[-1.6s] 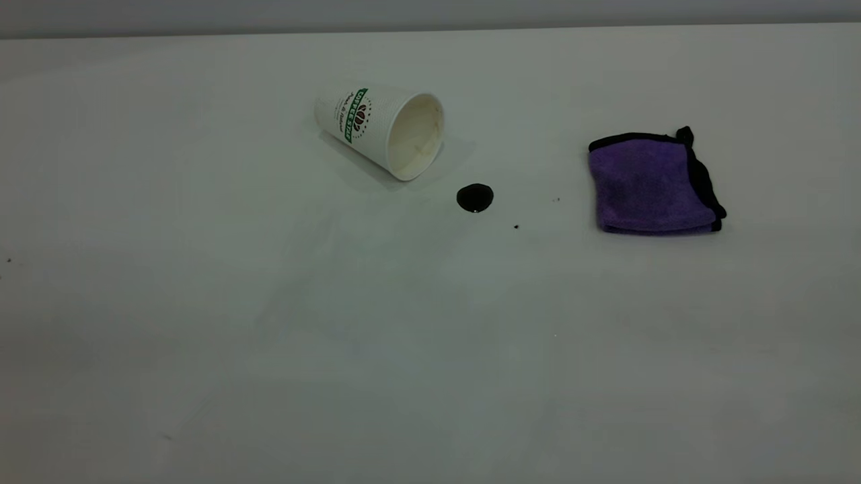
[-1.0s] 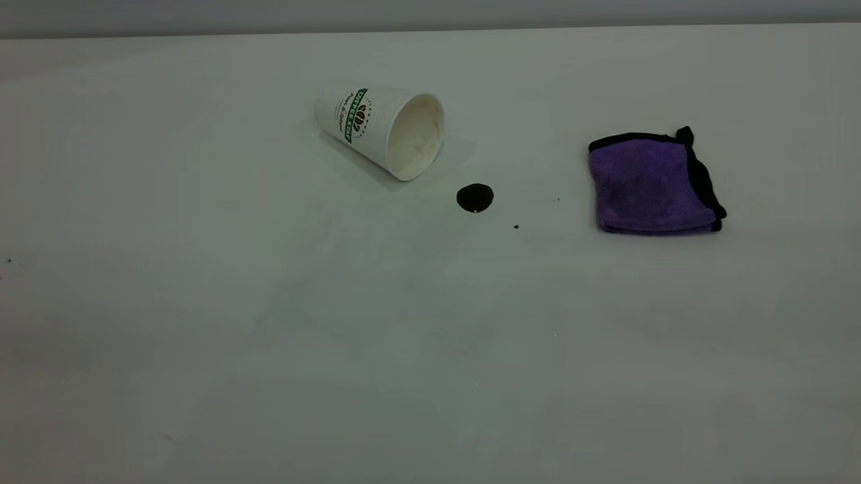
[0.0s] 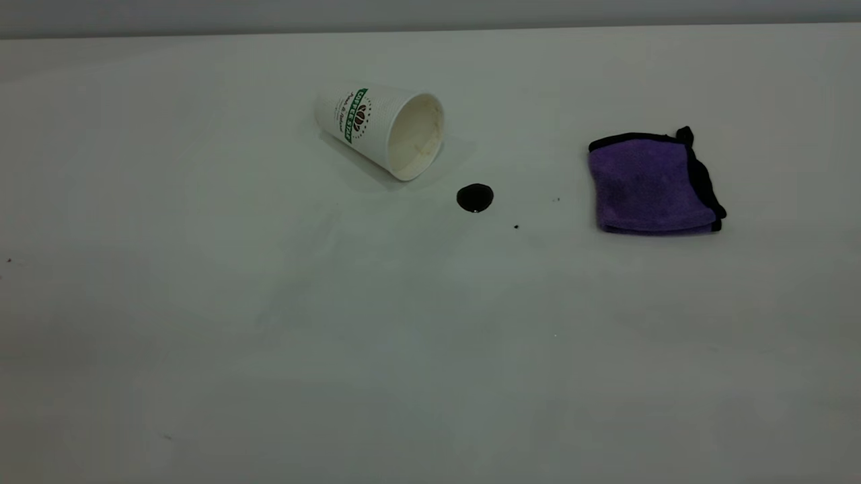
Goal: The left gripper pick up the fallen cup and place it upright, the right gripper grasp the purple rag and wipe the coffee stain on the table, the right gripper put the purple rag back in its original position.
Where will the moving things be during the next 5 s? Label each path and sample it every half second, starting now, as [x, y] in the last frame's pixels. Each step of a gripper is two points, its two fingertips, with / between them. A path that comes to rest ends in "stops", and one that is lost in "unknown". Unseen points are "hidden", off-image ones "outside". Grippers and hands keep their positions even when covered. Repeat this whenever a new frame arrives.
white paper cup: [381, 130] [381, 130] [381, 130] [381, 130] [381, 130] [381, 130] [381, 130] [381, 130] [376, 122] [367, 107] [332, 98]
robot's left gripper: outside outside outside outside [185, 87]/[252, 107] [297, 66]/[352, 94] [359, 61]/[407, 92] [364, 85]/[410, 116] [362, 88]/[402, 117] [335, 76]/[336, 77] [276, 75]/[276, 75]

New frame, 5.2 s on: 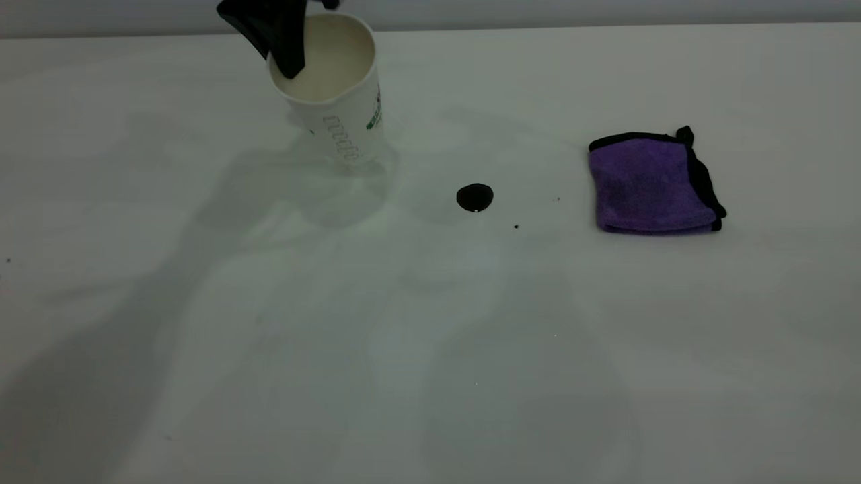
white paper cup: [332, 89] [319, 135] stops
robot's left gripper: [291, 68]/[291, 68] [278, 118]/[278, 118] [271, 116]/[290, 117] [261, 2]/[302, 4] outside outside outside outside outside outside outside
robot's right gripper: outside outside outside outside outside outside outside outside outside outside [770, 71]/[820, 69]

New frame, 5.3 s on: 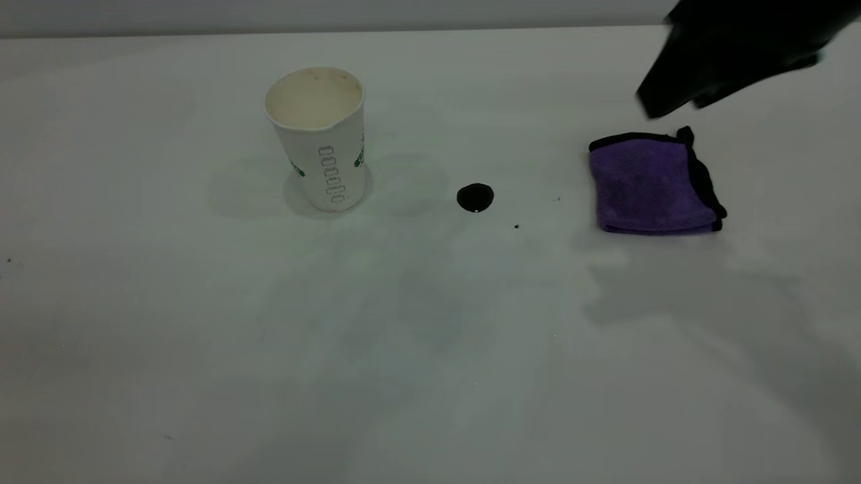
purple rag with black trim: [655, 184] [655, 184] [654, 185] [626, 189] [529, 187] [478, 208] [492, 255] [592, 216] [646, 195] [631, 202] [622, 206]
robot's right gripper: [653, 106]/[697, 97] [618, 170]/[657, 160] [638, 171]/[676, 157] [631, 188]/[636, 187] [522, 164]/[526, 163] [464, 194]/[468, 193] [481, 242]/[484, 240] [573, 191]/[577, 189] [649, 196]/[653, 195] [614, 199]/[644, 193] [609, 43]/[654, 38]

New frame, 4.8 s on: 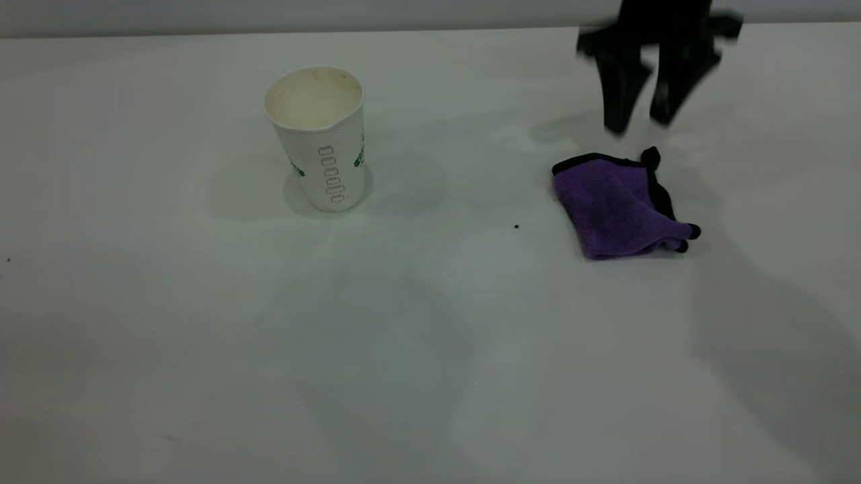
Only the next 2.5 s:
robot's right gripper: [613, 126]/[657, 118] outside outside outside outside outside

